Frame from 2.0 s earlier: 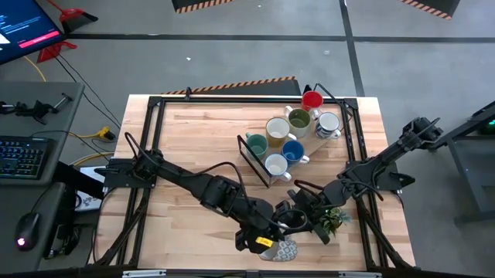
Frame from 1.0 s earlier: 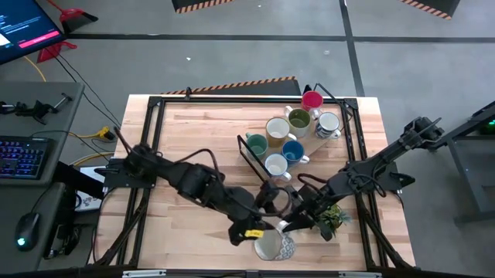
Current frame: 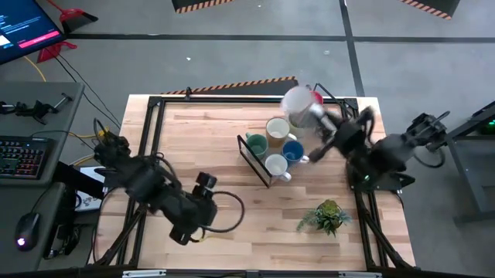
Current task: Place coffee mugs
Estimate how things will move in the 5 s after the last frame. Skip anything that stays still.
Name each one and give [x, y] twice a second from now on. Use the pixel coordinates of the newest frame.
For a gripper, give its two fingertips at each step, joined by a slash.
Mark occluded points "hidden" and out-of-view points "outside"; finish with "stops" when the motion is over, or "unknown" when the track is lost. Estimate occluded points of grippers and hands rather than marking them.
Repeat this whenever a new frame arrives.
white patterned mug: [302, 107] [315, 88] [315, 97] [312, 115] [313, 124] [312, 129] [313, 135] [312, 139] stops
robot's left gripper: [217, 205]/[212, 217] [195, 198]/[191, 208] [191, 187]/[188, 197] [191, 186]/[188, 196] stops
robot's right gripper: [313, 114]/[314, 112] [334, 89]/[336, 88] [323, 97]/[325, 96] [321, 120]/[323, 119] [323, 127]/[324, 127] [322, 133]/[323, 132] [323, 137]/[324, 137] [321, 141]/[322, 140] [319, 143]/[320, 142] [316, 147]/[318, 145] [315, 148]/[317, 147]

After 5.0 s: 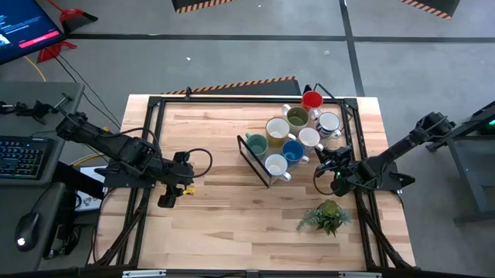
robot's left gripper: [193, 183]/[190, 193] [193, 183]/[190, 193] [193, 184]/[190, 194] [193, 184]/[190, 194] [193, 184]/[190, 194] [193, 184]/[190, 194] [196, 174]/[195, 184] [213, 184]/[212, 194] [204, 176]/[203, 185] [206, 161]/[206, 170] [204, 152]/[206, 161]
robot's right gripper: [315, 148]/[317, 147] [315, 149]/[317, 148] [314, 150]/[316, 149] [314, 151]/[316, 149] [311, 155]/[318, 149] [309, 174]/[315, 168] [314, 194]/[319, 190] [307, 185]/[311, 181] [302, 174]/[305, 164] [301, 183]/[300, 172] [300, 184]/[300, 173]

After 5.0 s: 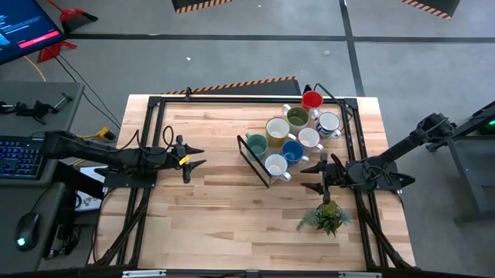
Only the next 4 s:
robot's left gripper: [204, 152]/[206, 161] [204, 152]/[206, 160] [204, 152]/[206, 160] [204, 152]/[206, 160] [204, 152]/[206, 160] [200, 151]/[202, 158] [196, 157]/[195, 166] stops
robot's right gripper: [300, 184]/[300, 173] [304, 187]/[302, 176] [312, 182]/[308, 171] [312, 170]/[309, 160] stops

